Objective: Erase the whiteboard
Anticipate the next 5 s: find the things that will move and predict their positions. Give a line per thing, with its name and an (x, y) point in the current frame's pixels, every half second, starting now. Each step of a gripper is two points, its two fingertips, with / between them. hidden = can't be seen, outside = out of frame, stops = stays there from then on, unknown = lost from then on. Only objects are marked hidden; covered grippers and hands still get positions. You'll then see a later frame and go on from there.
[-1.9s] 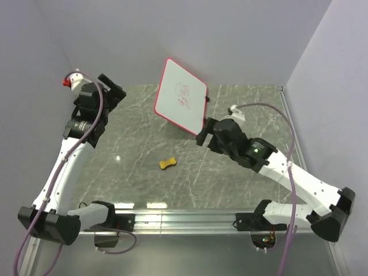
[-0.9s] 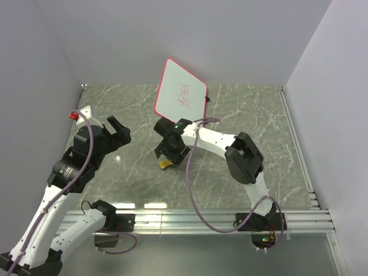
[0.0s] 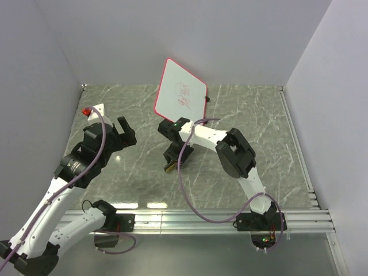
yellow bone-shaped eraser: (172, 167) (166, 162) (167, 163) (167, 163) (170, 164) (178, 157) (197, 135) (207, 117) (198, 98) (185, 90) (178, 88)
robot's left gripper: (112, 136)/(133, 131) (114, 137)/(136, 132) (116, 140)/(137, 135) (114, 144)/(136, 140) (107, 147)/(129, 141) (107, 144)/(129, 138) (144, 102)/(165, 102) (146, 86)/(158, 81) (162, 89)/(168, 86) (166, 91)/(167, 90) (166, 93)/(167, 92)
robot's right gripper: (169, 162)/(178, 168) (155, 151)/(166, 158) (165, 160)/(175, 167) (164, 159)/(172, 165) (167, 163)/(172, 166) (177, 158)/(181, 160) (195, 131)/(200, 134) (206, 109)/(211, 112) (201, 100)/(205, 103) (184, 86)/(186, 90) (174, 79)/(176, 83)

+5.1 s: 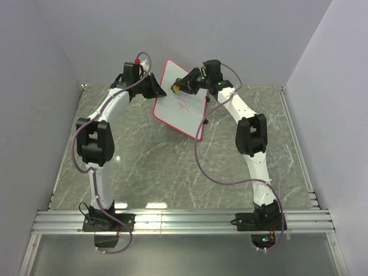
red-framed whiteboard: (181, 99) (187, 107) stops
yellow bone-shaped eraser: (176, 87) (185, 91) (191, 96) (196, 102) (202, 115) (184, 88) (187, 88) (195, 94) (181, 90) (196, 103) (196, 109)
robot's left gripper: (165, 95)/(166, 95) (171, 104)/(172, 104) (172, 104)/(174, 103) (172, 104)/(173, 104) (172, 104)/(173, 104) (172, 105)/(173, 104) stops
robot's right gripper: (175, 82)/(177, 86) (184, 88)/(186, 91) (185, 84)/(187, 88) (193, 97)/(195, 101) (201, 113)/(203, 116) (181, 82)/(182, 87) (204, 96)/(206, 100) (205, 103)/(207, 107) (175, 84)/(177, 89) (193, 98)/(196, 102) (196, 110)/(199, 113)

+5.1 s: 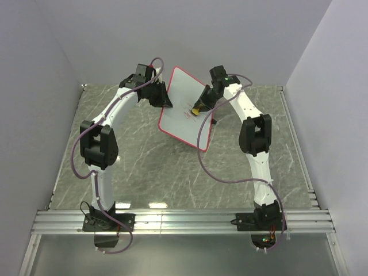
yellow bone-shaped eraser: (195, 110) (181, 98) (180, 96) (189, 112) (193, 119) (185, 115) (189, 118) (200, 124) (204, 126) (194, 121) (179, 118)
robot's right gripper: (193, 108)/(197, 111) (179, 95)/(182, 99) (176, 91)/(179, 94) (188, 113)/(192, 116) (191, 118)/(195, 120) (174, 107)/(178, 110) (188, 117)/(191, 120) (194, 119)/(198, 122) (202, 125)/(205, 128) (185, 115)/(189, 117) (173, 114)/(177, 117)

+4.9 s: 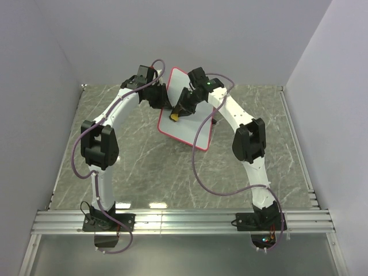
red-framed whiteboard: (186, 109) (187, 109) (189, 109) (191, 108) (191, 108) (192, 106) (194, 102) (195, 98) stops
yellow bone-shaped eraser: (175, 116) (211, 132) (217, 134) (229, 137) stops
robot's left gripper: (170, 109)/(173, 109) (170, 109)/(174, 108) (172, 108)/(175, 108) (174, 107)/(177, 107) (175, 104)/(177, 103) (178, 100)/(179, 100) (181, 95)/(181, 95) (181, 92)/(182, 91) (180, 90)/(187, 86) (163, 88)/(175, 80) (129, 90)/(145, 82)
robot's right gripper: (172, 113)/(176, 116) (207, 130)/(211, 133) (213, 127)/(217, 130) (228, 141)/(245, 149) (230, 147)/(248, 154) (231, 150)/(248, 156) (231, 153)/(249, 159) (231, 153)/(249, 159) (231, 152)/(249, 158) (222, 125)/(239, 133) (219, 110)/(235, 119)

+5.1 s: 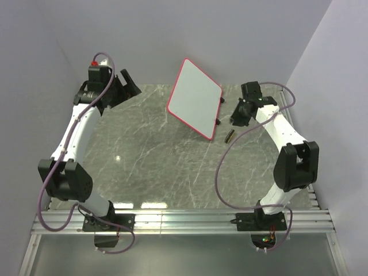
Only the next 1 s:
robot's left gripper: (124, 98)/(140, 89) (121, 108)/(138, 100) (123, 109)/(139, 101)
robot's right gripper: (229, 120)/(234, 123) (237, 141)/(237, 141) (221, 115)/(227, 120)

